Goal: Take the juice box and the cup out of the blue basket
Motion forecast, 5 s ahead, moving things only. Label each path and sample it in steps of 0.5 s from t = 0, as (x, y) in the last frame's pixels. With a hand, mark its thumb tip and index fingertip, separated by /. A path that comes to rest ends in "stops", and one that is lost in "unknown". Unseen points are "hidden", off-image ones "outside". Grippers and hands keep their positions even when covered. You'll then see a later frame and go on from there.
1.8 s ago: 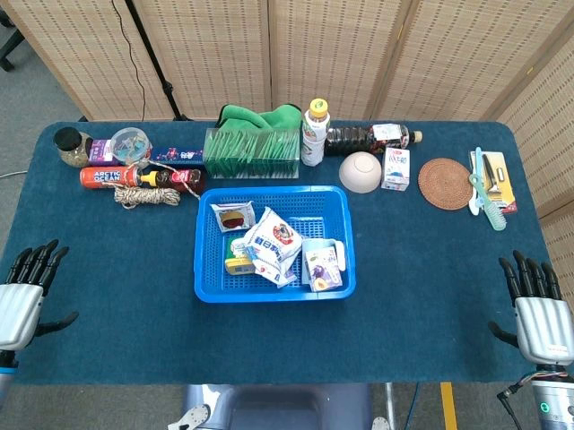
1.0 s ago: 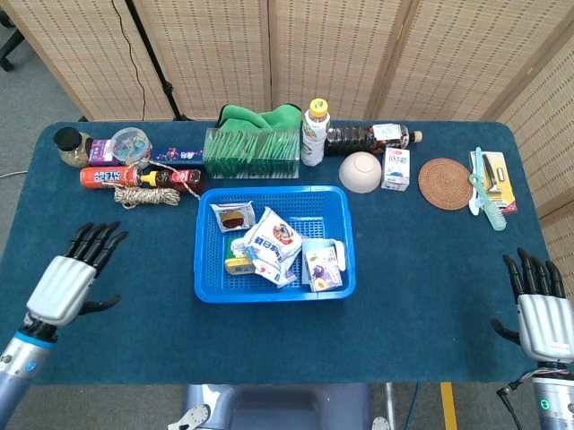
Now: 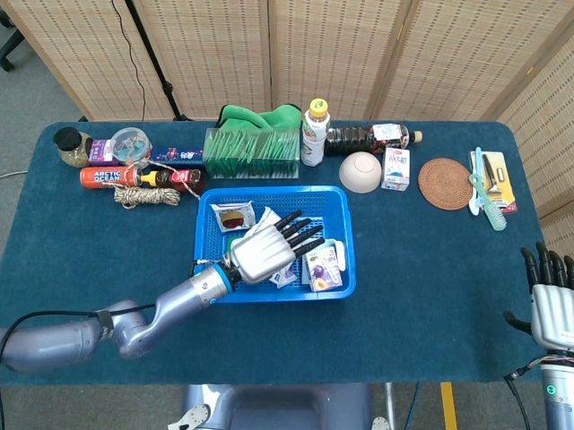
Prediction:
purple and white juice box: (323, 269) (323, 269) (323, 269) (324, 268) (324, 264) (315, 247) (259, 229) (196, 219) (162, 228) (158, 239) (155, 242)
white printed pouch: (272, 245) (272, 245) (272, 245) (272, 245) (275, 247) (291, 251) stops
left robot hand: (289, 271)/(324, 241) (317, 276)/(350, 249) (323, 279)/(361, 252) (317, 280)/(352, 255) (312, 277)/(343, 252) (299, 259)/(330, 227) (245, 241)/(269, 206) (184, 234)/(200, 195) (153, 244)/(165, 204) (158, 253)/(172, 200) (196, 255)/(222, 198)
right robot hand: (505, 314)/(524, 249) (510, 313)/(528, 247) (510, 313)/(529, 247) (509, 313)/(528, 248) (508, 314)/(527, 248) (505, 315)/(523, 249) (502, 316)/(518, 251) (499, 319)/(512, 253) stops

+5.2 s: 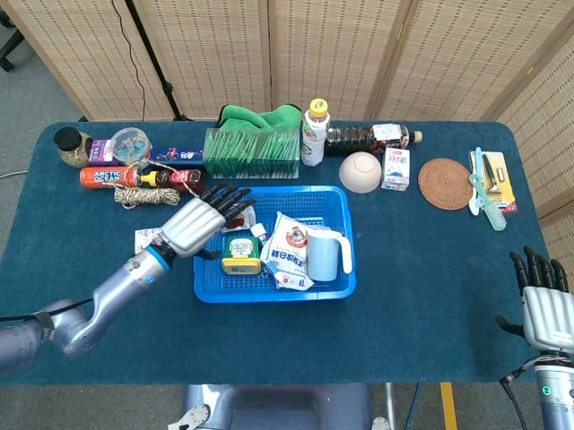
light blue cup: (326, 254) (326, 254) (326, 254) (326, 254) (326, 255) (326, 255) (318, 244) (271, 222) (190, 232) (146, 268) (147, 275)
left robot hand: (219, 255)/(254, 202) (288, 267)/(330, 225) (322, 272)/(366, 232) (329, 269)/(371, 233) (331, 264)/(364, 235) (333, 255)/(359, 232) (320, 238)/(343, 213) (269, 213)/(285, 188) (183, 220)/(196, 199) (140, 260)/(151, 237) (148, 282)/(161, 240)
right robot hand: (499, 318)/(512, 253) (504, 316)/(521, 250) (506, 314)/(525, 249) (508, 314)/(527, 248) (510, 314)/(528, 248) (510, 314)/(528, 248) (506, 315)/(524, 249) (501, 318)/(518, 251) (496, 320)/(510, 254) (491, 322)/(503, 256) (489, 323)/(500, 257)

